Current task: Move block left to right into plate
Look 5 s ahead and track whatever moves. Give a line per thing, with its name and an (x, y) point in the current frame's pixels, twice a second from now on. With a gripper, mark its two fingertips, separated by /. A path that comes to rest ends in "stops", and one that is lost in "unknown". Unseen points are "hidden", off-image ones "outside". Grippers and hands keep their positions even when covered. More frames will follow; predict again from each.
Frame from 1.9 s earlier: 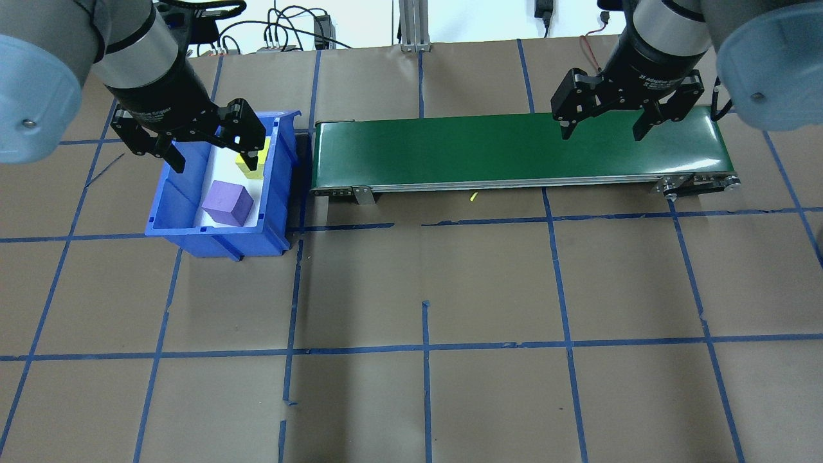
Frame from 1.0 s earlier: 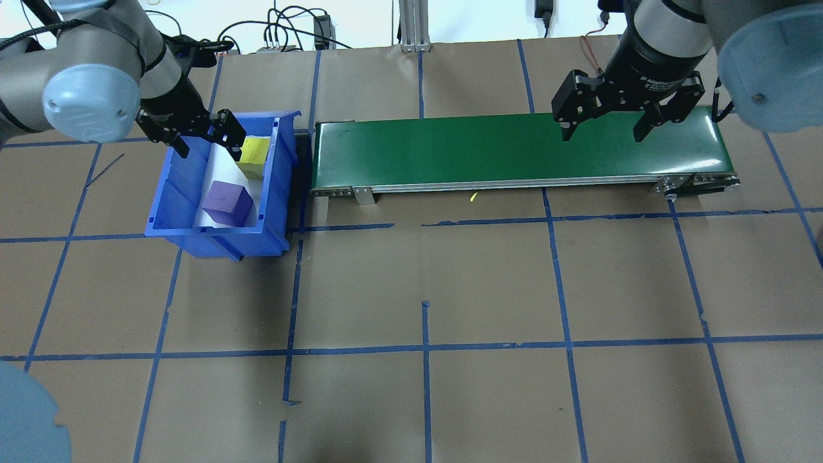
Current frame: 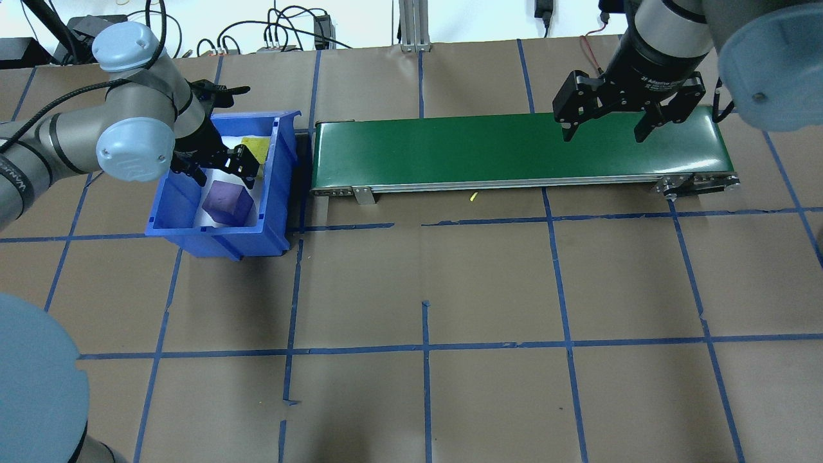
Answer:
purple block: (226, 203) (226, 203) (219, 183) (224, 150) (276, 137) (330, 136) (342, 140) (355, 143) (373, 140) (391, 139) (407, 138)
robot's left gripper: (205, 182)/(249, 184) (222, 199)/(241, 199) (219, 183)/(231, 183) (208, 145)/(222, 146) (277, 127)/(292, 127) (328, 129)/(345, 130) (317, 129)/(362, 131) (315, 125)/(361, 125) (269, 99)/(317, 98) (204, 94)/(251, 94) (198, 118)/(242, 119)

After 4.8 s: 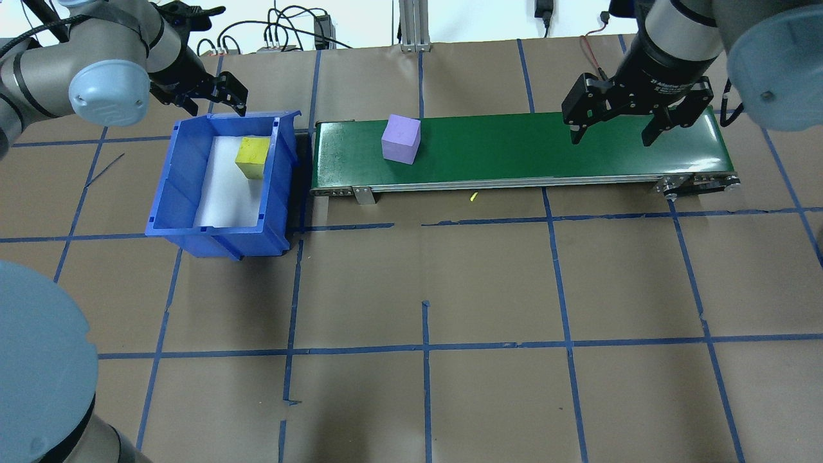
purple block: (401, 139) (419, 138) (436, 138) (452, 136) (470, 136) (487, 135) (504, 135) (520, 134) (537, 133) (555, 132) (572, 132)
robot's left gripper: (197, 112)/(242, 112) (198, 122)/(242, 123) (194, 121)/(238, 122) (192, 122)/(236, 123) (192, 122)/(236, 123) (192, 122)/(236, 123) (192, 122)/(236, 123) (192, 122)/(236, 123) (196, 130)/(240, 131) (213, 146)/(254, 145) (226, 152)/(263, 150)
robot's right gripper: (576, 138)/(642, 140) (576, 138)/(643, 140) (576, 138)/(643, 140) (577, 138)/(643, 141) (577, 139)/(644, 142) (577, 140)/(643, 142) (578, 138)/(645, 140) (570, 143)/(635, 145) (569, 142)/(630, 142) (564, 106)/(623, 116) (559, 67)/(614, 78)

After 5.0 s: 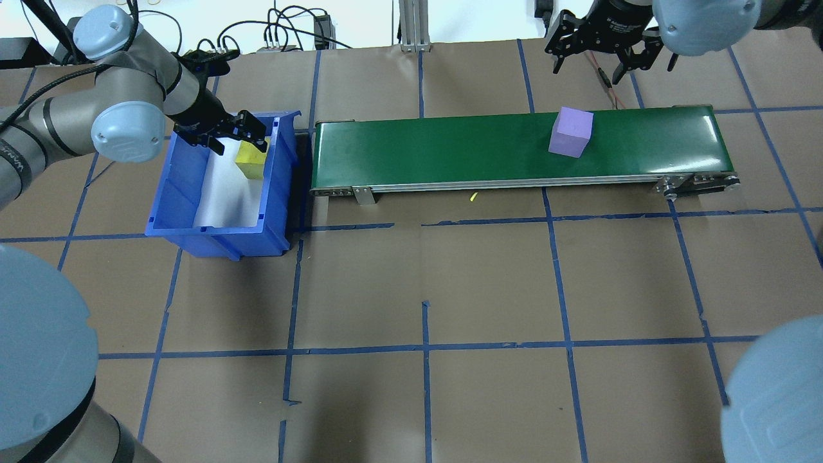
purple block: (571, 132) (588, 131) (606, 130) (624, 130) (632, 131) (671, 141) (782, 167) hidden hidden hidden hidden
yellow block: (253, 157) (253, 157) (253, 157) (253, 157) (253, 157) (249, 153) (235, 142) (224, 123) (295, 119) (343, 133) (355, 144)
robot's left gripper: (225, 151)/(263, 149) (231, 157)/(265, 154) (233, 160)/(267, 157) (229, 152)/(264, 148) (242, 160)/(268, 155) (252, 161)/(262, 160) (229, 149)/(239, 147) (211, 126)/(223, 124) (290, 113)/(302, 113) (324, 132)/(359, 131) (322, 139)/(365, 138)
robot's right gripper: (558, 69)/(614, 79) (598, 62)/(651, 75) (623, 85)/(668, 103) (609, 106)/(649, 125) (613, 122)/(634, 132) (646, 127)/(658, 131) (777, 151)/(792, 152) outside outside outside outside

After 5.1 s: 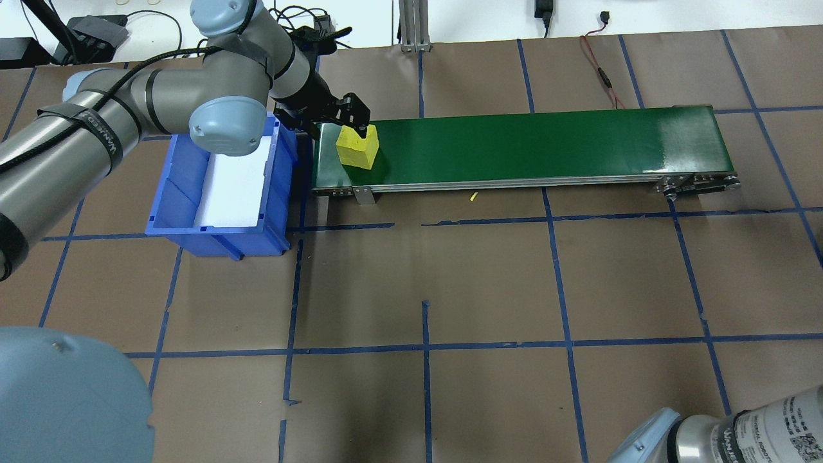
yellow block: (358, 145) (373, 144) (391, 143) (407, 143) (425, 142) (442, 140) (459, 140) (476, 140) (492, 139) (509, 139) (525, 138)
robot's left gripper: (318, 137)/(362, 135) (255, 129)/(307, 129) (173, 143)/(236, 139) (148, 151)/(215, 148) (140, 149)/(209, 149) stops
robot's right gripper: outside outside outside (797, 130)/outside (712, 109)/(786, 100) (616, 102)/(689, 87) (554, 111)/(627, 104) (548, 125)/(620, 122) (541, 127)/(611, 127) (563, 144)/(635, 142) (574, 149)/(647, 147)

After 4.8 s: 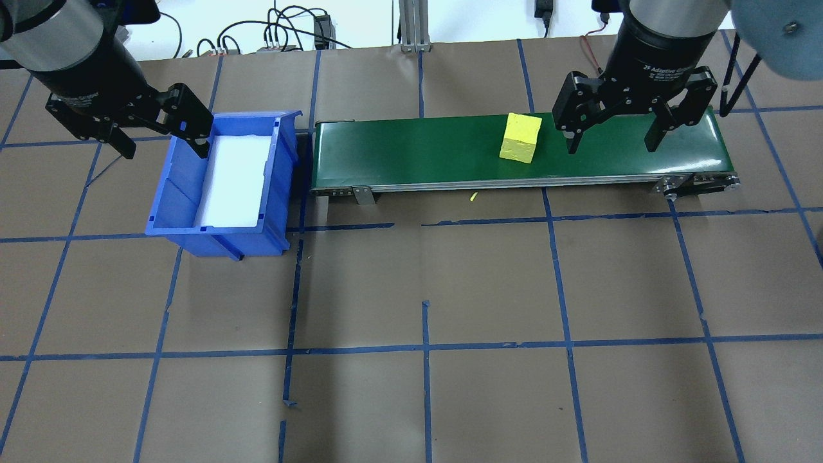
yellow block: (519, 138) (536, 138) (553, 137) (570, 136) (587, 135) (603, 135) (620, 135) (652, 136) (719, 138) hidden hidden
robot's right gripper: (573, 147)/(646, 146) (574, 148)/(648, 146) (572, 148)/(644, 147) (584, 118)/(646, 122) (603, 94)/(655, 103) (597, 106)/(644, 118) (599, 123)/(637, 134) (639, 137)/(649, 140) (747, 141)/(759, 140) outside outside

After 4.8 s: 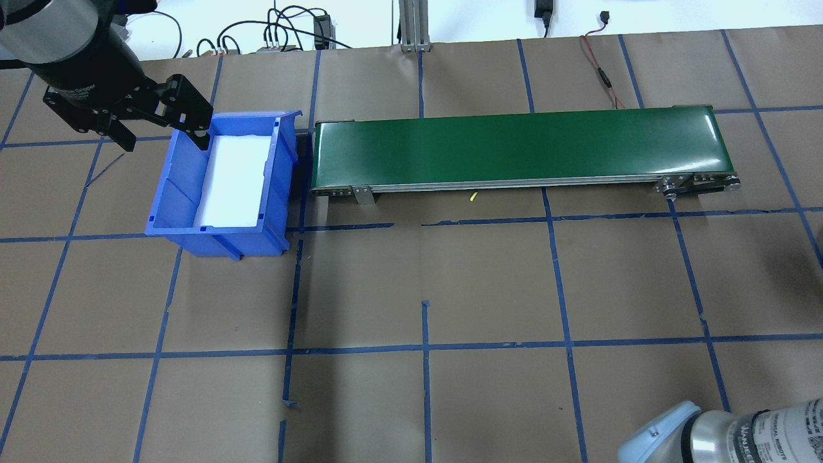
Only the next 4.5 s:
robot's right gripper: outside outside outside outside (816, 195)/outside (664, 187)/(729, 183) (595, 198)/(663, 193) (588, 187)/(656, 183) (575, 136)/(644, 138) (577, 122)/(646, 125)

